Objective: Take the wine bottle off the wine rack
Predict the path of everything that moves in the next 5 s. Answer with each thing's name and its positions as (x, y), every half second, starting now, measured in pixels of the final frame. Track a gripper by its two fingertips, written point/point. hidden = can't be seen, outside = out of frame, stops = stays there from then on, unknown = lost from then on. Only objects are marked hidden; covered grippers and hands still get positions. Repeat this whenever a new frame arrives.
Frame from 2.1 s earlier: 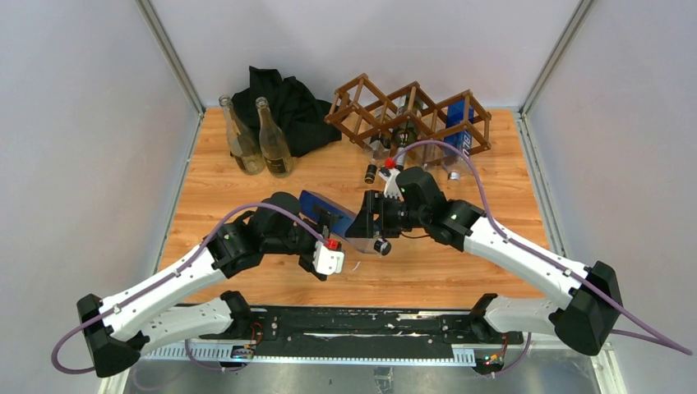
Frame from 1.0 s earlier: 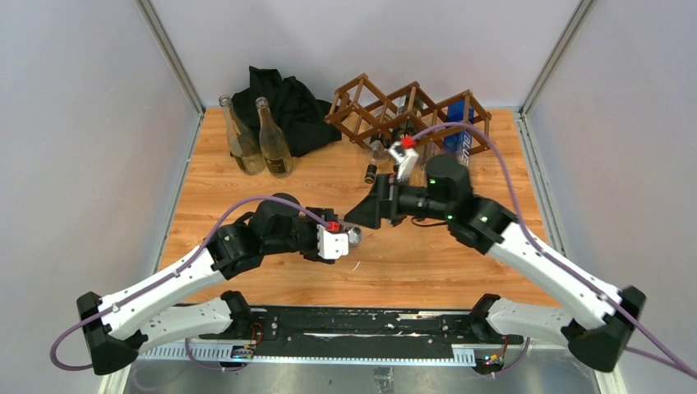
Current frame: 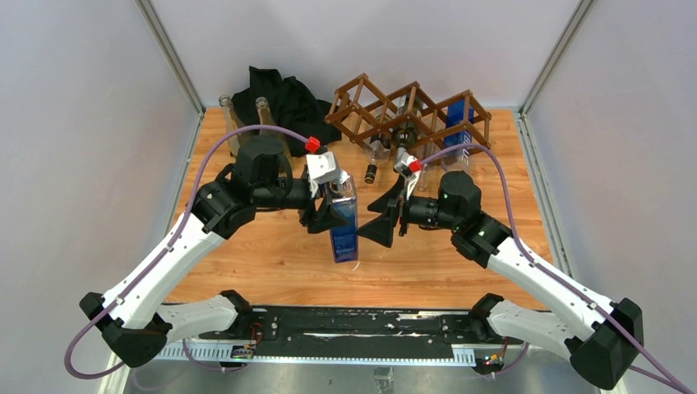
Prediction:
dark blue square bottle: (343, 218) (347, 223) (347, 224) (347, 223) (329, 188) (323, 166) (319, 150) (319, 141) (315, 136) stops
robot's left gripper: (343, 197)/(349, 221) (349, 202)/(351, 225) (346, 195)/(351, 225) (347, 193)/(351, 217) (318, 154)/(330, 175) (321, 140)/(333, 157) (314, 126)/(328, 140) (316, 114)/(330, 126) (303, 98)/(326, 116) (289, 84)/(317, 102) (285, 99)/(311, 122)
robot's right gripper: (356, 231)/(367, 209) (338, 251)/(339, 224) (336, 243)/(339, 221) (336, 242)/(341, 218) (351, 222)/(372, 200) (383, 205)/(413, 193) (395, 193)/(428, 187) (411, 180)/(443, 181) (403, 156)/(430, 161) (392, 145)/(413, 152) (391, 149)/(404, 154)

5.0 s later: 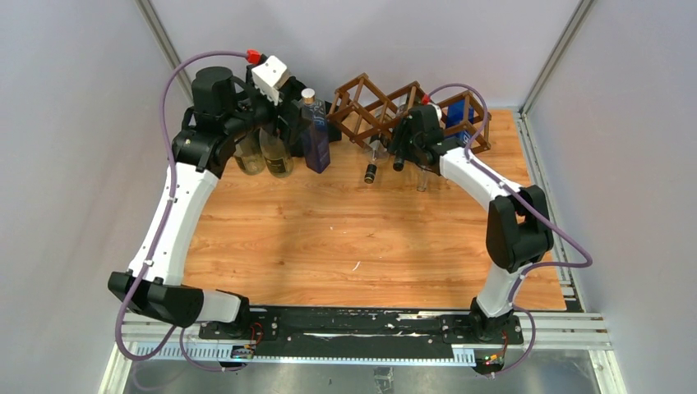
dark wine bottle with white label: (405, 132) (404, 137) (403, 151) (409, 165) (396, 181) (367, 194) (340, 204) (325, 205) (315, 208) (310, 195) (312, 179)
robot's left gripper: (284, 97)/(311, 120) (287, 115)/(309, 139) (291, 125)/(312, 151) (295, 132)/(313, 162) (311, 155)/(319, 191) (331, 177)/(326, 215) (341, 199)/(329, 236) (335, 204)/(327, 236) (329, 201)/(325, 230) (318, 169)/(330, 197) (316, 154)/(331, 169)
robot's right gripper: (390, 148)/(405, 154) (395, 155)/(404, 159) (392, 180)/(400, 185) (400, 194)/(407, 199) (400, 214)/(408, 218) (372, 218)/(381, 220) (344, 232)/(353, 232) (328, 235)/(337, 235) (333, 220)/(351, 220) (368, 204)/(388, 203) (323, 212)/(341, 196)

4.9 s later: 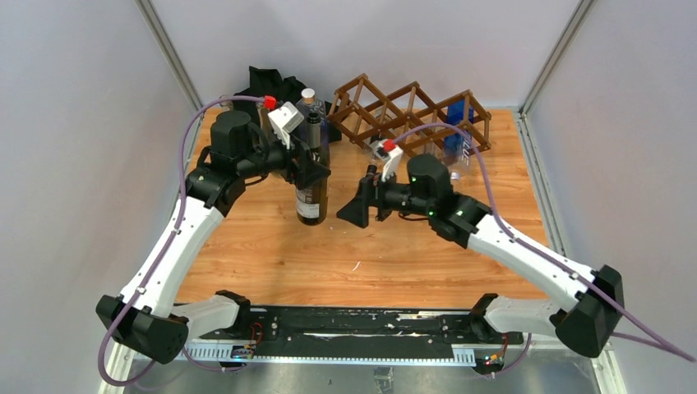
dark wine bottle with white label: (311, 180) (315, 177) (313, 183) (309, 187) (283, 174) (273, 172) (265, 171) stops
robot's left gripper: (314, 152)/(330, 169) (316, 151)/(330, 166) (306, 145)/(325, 162) (309, 144)/(313, 147) (283, 134)/(290, 138) (276, 139)/(283, 143) (262, 136)/(270, 140) (248, 135)/(275, 148) (225, 120)/(256, 133) (227, 133)/(257, 147) (232, 142)/(261, 159)
robot's right gripper: (338, 212)/(357, 200) (297, 208)/(317, 189) (298, 213)/(316, 193) (301, 219)/(319, 198) (317, 211)/(341, 192) (384, 172)/(414, 172) (429, 172)/(459, 182) (455, 165)/(482, 183) (451, 149)/(475, 166) (450, 146)/(469, 161) (449, 146)/(463, 158)

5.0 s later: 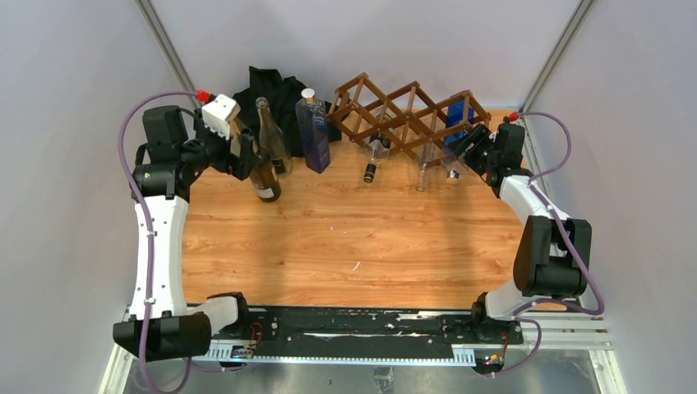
bright blue square bottle: (457, 135) (455, 146) (453, 168) (451, 186) (448, 198) (432, 209) (377, 220) (342, 228) (330, 229) (327, 225) (323, 215)
robot's left gripper: (231, 141)/(260, 158) (240, 146)/(265, 162) (244, 147)/(267, 164) (249, 149)/(267, 164) (265, 152)/(277, 164) (286, 150)/(302, 179) (307, 176)/(313, 216) (324, 205)/(322, 244) (332, 205)/(332, 242) (331, 210)/(331, 235) (334, 204)/(339, 230)
robot's right gripper: (449, 146)/(463, 158) (448, 155)/(461, 167) (450, 176)/(462, 188) (453, 191)/(464, 204) (452, 205)/(462, 220) (444, 210)/(453, 225) (383, 225)/(400, 229) (343, 224)/(362, 225) (327, 224)/(345, 225) (324, 222)/(343, 222) (362, 198)/(380, 189)

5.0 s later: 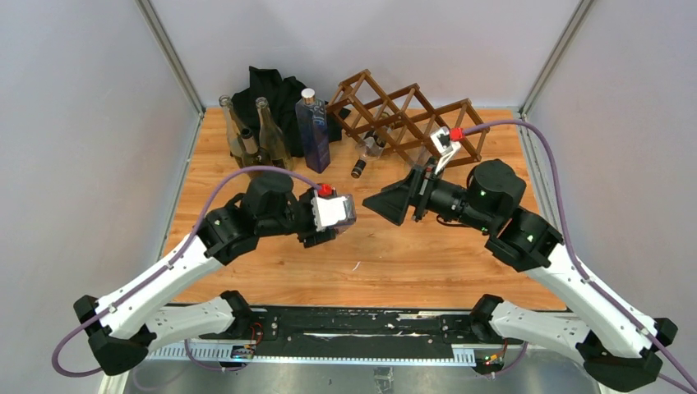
bright blue square bottle: (322, 214) (338, 218) (340, 225) (338, 225) (338, 212) (323, 185) (304, 163) (296, 151) (297, 155) stops
robot's left gripper: (334, 205)/(339, 230) (342, 196)/(346, 222) (343, 214)/(343, 240) (343, 210)/(342, 237) (307, 142)/(324, 174) (218, 118)/(255, 137) (217, 129)/(253, 145) (221, 131)/(256, 148) (223, 132)/(257, 150) stops
robot's right gripper: (362, 198)/(379, 189) (356, 224)/(370, 200) (345, 239)/(348, 206) (331, 256)/(332, 223) (332, 235)/(340, 213) (312, 201)/(326, 185) (285, 172)/(301, 160) (286, 163)/(303, 152) (286, 165)/(302, 154) (285, 161)/(308, 146) (306, 171)/(332, 157)

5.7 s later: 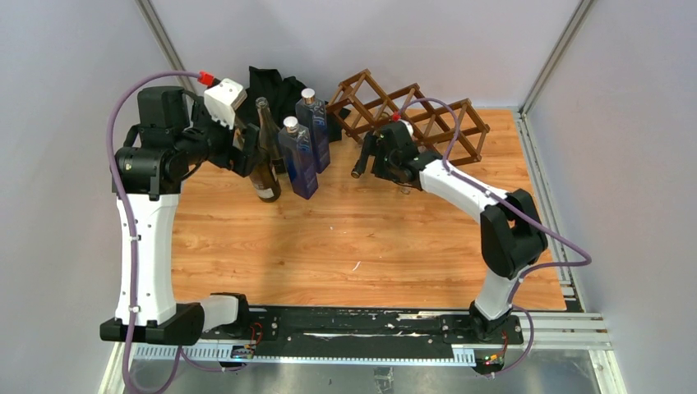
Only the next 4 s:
wooden lattice wine rack: (408, 122) (408, 121) (408, 119) (422, 120) stops
clear bottle with black cap: (372, 144) (372, 143) (373, 142) (388, 143) (390, 147) (390, 150) stops
clear glass bottle: (419, 158) (419, 157) (420, 156) (436, 153) stops
robot's left gripper: (230, 137)/(263, 155) (229, 138)/(262, 157) (229, 138)/(262, 157) (230, 139)/(262, 157) (232, 143)/(264, 162) (236, 147)/(267, 166) stops
robot's right gripper: (358, 167)/(385, 174) (352, 160)/(375, 171) (357, 164)/(367, 171) (374, 164)/(381, 169) (375, 167)/(383, 172) (376, 175)/(383, 180) (371, 174)/(386, 185) (374, 170)/(382, 176) (375, 176)/(382, 181)

